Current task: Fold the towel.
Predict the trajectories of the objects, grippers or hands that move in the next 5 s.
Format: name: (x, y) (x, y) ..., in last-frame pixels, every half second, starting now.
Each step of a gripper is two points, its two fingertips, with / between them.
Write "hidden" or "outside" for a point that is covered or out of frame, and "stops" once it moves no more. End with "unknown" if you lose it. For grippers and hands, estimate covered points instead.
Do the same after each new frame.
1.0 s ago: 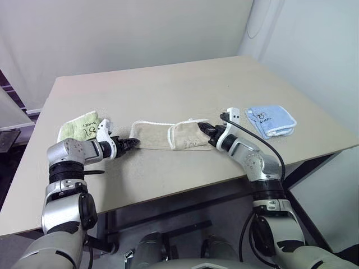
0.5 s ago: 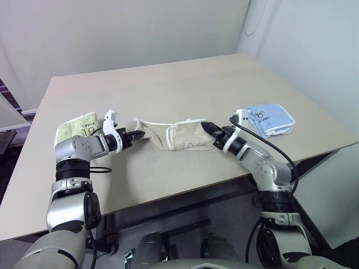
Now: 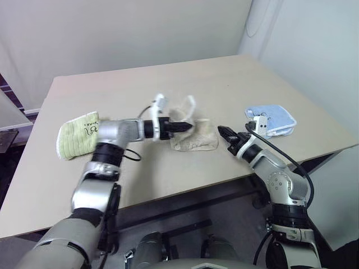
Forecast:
beige towel with white trim: (191, 128) (199, 133) (199, 133) (199, 133) (197, 135) (192, 134) (188, 133) (186, 133) (184, 132) (182, 132) (183, 127)
left gripper: (192, 126)/(192, 127) (214, 143)/(213, 145) (209, 122)/(216, 128) (205, 120)/(209, 123) (197, 130)/(199, 132) (186, 126)/(193, 129) (176, 118)/(188, 122) (171, 122)/(183, 127) (165, 127)/(176, 132) (161, 130)/(173, 135) (158, 129)/(171, 134)
right gripper: (218, 126)/(218, 128) (231, 128)/(231, 131) (235, 126)/(235, 128) (222, 111)/(222, 113) (204, 126)/(205, 131) (200, 127)/(201, 131) (202, 121)/(202, 123) (201, 123)/(204, 128) (195, 128)/(202, 138) (188, 132)/(198, 142) (187, 126)/(191, 129)

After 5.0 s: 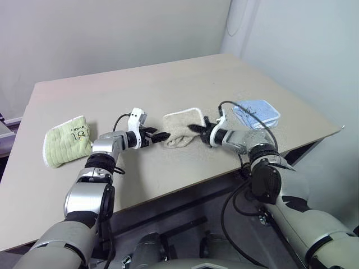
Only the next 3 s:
beige towel with white trim: (183, 127) (241, 110) (273, 97) (265, 99) (260, 108) stops
left gripper: (158, 129)/(171, 134) (159, 131)/(172, 136) (158, 133)/(171, 138) (155, 135)/(168, 140) (154, 134)/(167, 140) (157, 129)/(169, 134) (142, 119)/(152, 131)
right gripper: (187, 126)/(191, 129) (243, 109)/(246, 112) (274, 95)/(276, 98) (265, 96)/(267, 99) (266, 104)/(264, 117) (280, 100)/(277, 117) (247, 116)/(226, 123)

